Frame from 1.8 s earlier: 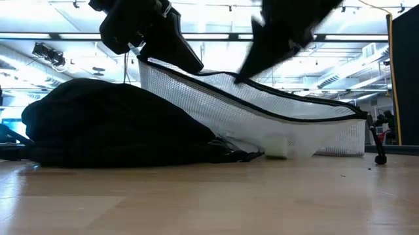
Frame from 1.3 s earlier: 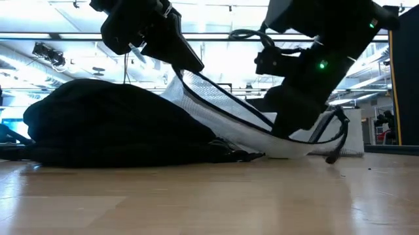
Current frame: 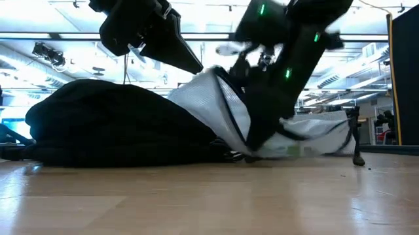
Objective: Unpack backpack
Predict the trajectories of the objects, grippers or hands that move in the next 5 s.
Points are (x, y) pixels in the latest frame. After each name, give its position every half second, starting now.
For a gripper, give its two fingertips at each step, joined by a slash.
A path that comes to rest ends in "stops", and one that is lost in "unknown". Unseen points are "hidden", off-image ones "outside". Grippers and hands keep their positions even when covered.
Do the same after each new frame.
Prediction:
white mesh zipper pouch: (259, 121) (259, 120) (259, 119) (259, 119) (259, 119) (259, 119) (259, 119) (254, 111) (258, 114) (270, 119) (283, 123)
coiled white cable: (262, 150) (290, 75) (321, 28) (359, 93) (397, 157) stops
green charger block: (290, 149) hidden hidden hidden hidden hidden hidden (288, 145) hidden hidden (304, 149)
robot's left gripper: (200, 69)/(199, 70) (200, 69)/(199, 70) (200, 68)/(200, 69) (200, 68)/(200, 69) (201, 67)/(201, 68) (206, 63)/(206, 64) (208, 60)/(208, 61) (204, 55)/(204, 56) (200, 53)/(200, 55) (203, 58)/(203, 60) (228, 81)/(229, 82)
robot's right gripper: (245, 152)/(246, 152) (259, 15)/(259, 15) (320, 37)/(320, 37) (412, 126)/(412, 125) (366, 103)/(365, 106) (248, 100)/(249, 103) (245, 137)/(247, 136) (263, 92)/(264, 91) (277, 137)/(277, 136) (318, 149)/(319, 148) (302, 119)/(303, 118)

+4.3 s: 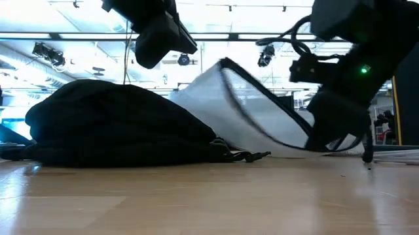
white mesh zipper pouch: (262, 116) (282, 122) (285, 123) (283, 122) (275, 117) (272, 117) (263, 116) (263, 119) (267, 121) (268, 119) (271, 112)
robot's left gripper: (194, 47)/(195, 49) (219, 79)/(219, 80) (241, 67)/(240, 67) (246, 90)/(244, 91) (251, 99)/(248, 100) (249, 97)/(246, 98) (236, 92)/(234, 96) (238, 98)/(232, 98) (248, 106)/(246, 107) (247, 99)/(247, 99) (255, 67)/(255, 67)
robot's right gripper: (307, 151)/(308, 150) (311, 130)/(311, 129) (298, 118)/(299, 117) (272, 118)/(273, 118) (245, 109)/(245, 109) (242, 105)/(242, 105) (236, 100)/(236, 100) (230, 92)/(230, 92) (225, 90)/(225, 90) (243, 44)/(243, 44) (292, 78)/(292, 78)

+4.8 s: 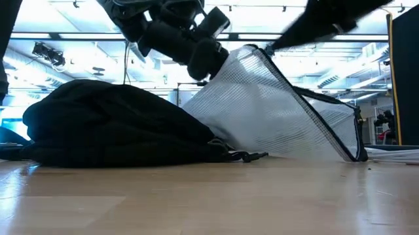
black backpack: (122, 127) (122, 127) (117, 127) (101, 127) (89, 127) (84, 127) (79, 127) stops
white mesh zipper pouch: (270, 114) (273, 108) (271, 106) (251, 110) (237, 113) (234, 115) (230, 117) (229, 117) (225, 116) (224, 114) (224, 117)
green charger block: (305, 146) (311, 145) (304, 145) (287, 146) hidden hidden hidden hidden hidden hidden hidden
dark coiled item: (224, 136) (221, 133) (217, 133) (211, 137) (207, 141) (205, 142) (204, 144) (206, 144) (203, 145) (198, 147) (196, 148)
robot's left gripper: (251, 78)/(251, 78) (258, 61)/(258, 61) (257, 65)/(257, 65) (257, 64)/(257, 64) (254, 69)/(254, 69) (251, 73)/(251, 73) (249, 77)/(249, 77) (250, 77)/(250, 77) (255, 67)/(255, 67) (250, 73)/(250, 73) (231, 77)/(231, 77)
robot's right gripper: (272, 48)/(272, 48) (315, 117)/(316, 117) (298, 124)/(302, 121) (272, 122)/(282, 121) (235, 148)/(247, 148) (237, 157)/(238, 156) (244, 146)/(245, 146) (242, 119)/(249, 117) (237, 123)/(246, 123) (259, 122)/(263, 128) (276, 123)/(278, 135)

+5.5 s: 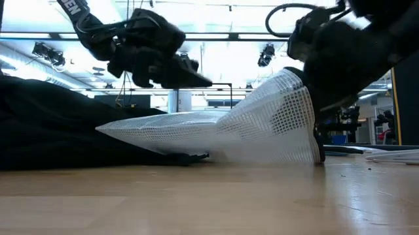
white mesh zipper pouch: (232, 127) (243, 126) (254, 124) (274, 124) (295, 125) (293, 127) (287, 126) (293, 125) (298, 129) (298, 129) (293, 133)
dark coiled item: hidden hidden (219, 153) (239, 153) (264, 151) (259, 154) (248, 158) hidden hidden hidden hidden
robot's left gripper: (210, 83)/(210, 83) (210, 112)/(210, 112) (225, 145)/(225, 145) (238, 147)/(238, 147) (239, 146)/(239, 146) (240, 146)/(240, 146) (239, 146)/(239, 146) (239, 147)/(239, 147) (238, 148)/(238, 148) (238, 148)/(238, 148) (241, 145)/(241, 145)
robot's right gripper: (273, 124)/(274, 131) (272, 147)/(278, 144) (274, 151)/(280, 146) (277, 146)/(283, 140) (268, 152)/(277, 145) (262, 158)/(266, 156) (265, 143)/(267, 142) (287, 115)/(288, 116) (388, 133)/(390, 133) (385, 136)/(389, 135) (288, 124)/(291, 128)

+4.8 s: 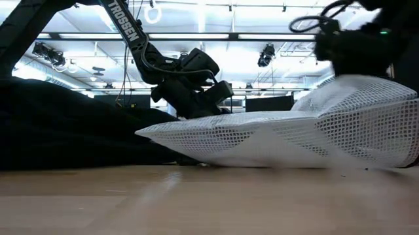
white mesh zipper pouch: (298, 129) (285, 138) (285, 131) (278, 129) (270, 127) (281, 129) (308, 138) (317, 145) (320, 143) (298, 139) (282, 136)
robot's left gripper: (239, 147)/(239, 147) (238, 137)/(238, 137) (217, 129)/(217, 129) (206, 129)/(206, 129) (190, 96)/(190, 96) (192, 144)/(192, 144) (253, 145)/(253, 145) (260, 137)/(260, 137) (249, 144)/(249, 144) (257, 108)/(257, 108) (224, 178)/(224, 178)
robot's right gripper: (322, 115)/(327, 121) (272, 158)/(274, 159) (271, 141)/(271, 148) (271, 116)/(267, 129) (277, 118)/(270, 131) (301, 109)/(284, 128) (314, 147)/(300, 153) (332, 179)/(313, 176) (328, 169)/(320, 168) (290, 157)/(287, 157) (284, 149)/(281, 153)

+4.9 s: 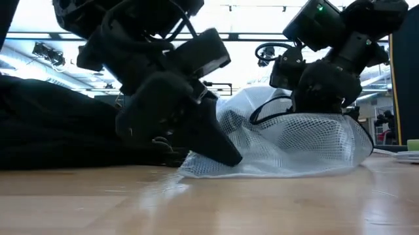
white mesh zipper pouch: (280, 137) (287, 133) (300, 134) (301, 142) (301, 143) (304, 146) (306, 149) (307, 150) (304, 149) (295, 145) (285, 142)
robot's left gripper: (235, 166)/(235, 166) (219, 183)/(219, 183) (213, 188)/(213, 188) (213, 188)/(213, 188) (214, 187)/(214, 187) (230, 177)/(230, 177) (232, 175)/(232, 175) (233, 174)/(233, 174) (236, 173)/(236, 173) (233, 166)/(233, 166) (192, 127)/(192, 127)
robot's right gripper: (281, 148)/(278, 151) (304, 128)/(300, 134) (358, 121)/(353, 125) outside outside/(413, 129) (355, 101)/(340, 112) outside/(409, 132) (418, 95)/(412, 99) (398, 130)/(396, 131) (336, 171)/(336, 171) (317, 156)/(316, 156)

